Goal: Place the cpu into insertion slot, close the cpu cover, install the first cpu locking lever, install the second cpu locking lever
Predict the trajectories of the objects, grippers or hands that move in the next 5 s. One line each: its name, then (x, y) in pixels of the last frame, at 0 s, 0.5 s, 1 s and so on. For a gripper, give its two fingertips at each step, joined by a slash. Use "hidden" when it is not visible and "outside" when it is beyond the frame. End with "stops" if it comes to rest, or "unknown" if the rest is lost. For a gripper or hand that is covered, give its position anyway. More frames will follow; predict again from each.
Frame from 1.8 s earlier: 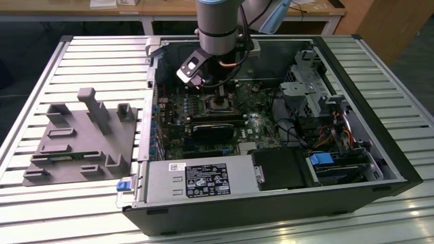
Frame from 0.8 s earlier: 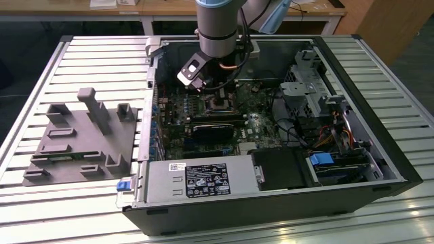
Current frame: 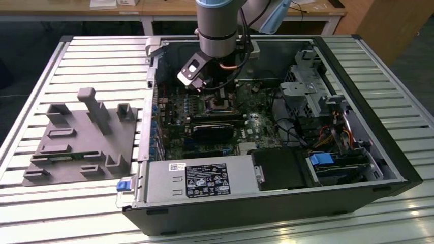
gripper: (220, 106)/(220, 106) (220, 106)/(220, 106) (220, 105)/(220, 105) (220, 103)/(220, 103) (220, 100)/(220, 100) (221, 94)/(221, 94) (221, 91)/(221, 91) stops

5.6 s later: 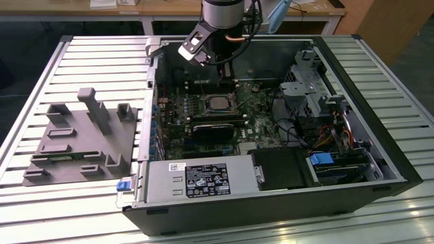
gripper: (224, 90)/(224, 90) (223, 90)/(223, 90) (221, 90)/(221, 90) (221, 90)/(221, 90) (223, 90)/(223, 90) (228, 90)/(228, 90) (233, 89)/(233, 89) (238, 89)/(238, 89) (244, 88)/(244, 88) (250, 88)/(250, 88) (254, 87)/(254, 87)

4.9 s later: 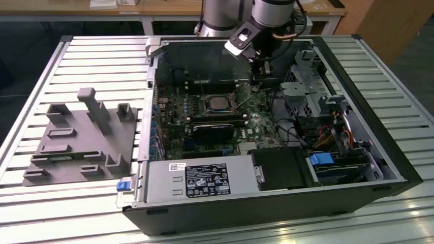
gripper: (253, 87)/(253, 87) (256, 87)/(256, 87) (256, 89)/(256, 89) (255, 91)/(255, 91) (255, 92)/(255, 92) (255, 92)/(255, 92) (253, 93)/(253, 93) (250, 94)/(250, 94) (249, 94)/(249, 94) (247, 94)/(247, 94) (245, 94)/(245, 94)

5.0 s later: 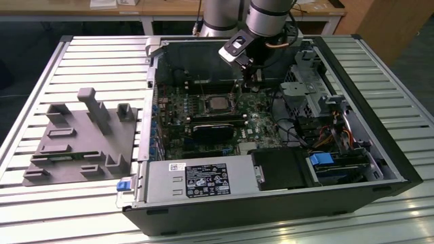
metal CPU socket cover: (237, 96) (236, 95) (235, 94) (233, 94) (230, 95) (223, 100) (220, 102) stops
gripper: (245, 94)/(245, 94) (243, 94)/(243, 94) (241, 95)/(241, 94) (240, 95)/(240, 95) (238, 95)/(238, 95) (237, 95)/(237, 95) (236, 95)/(236, 95) (234, 95)/(234, 95) stops

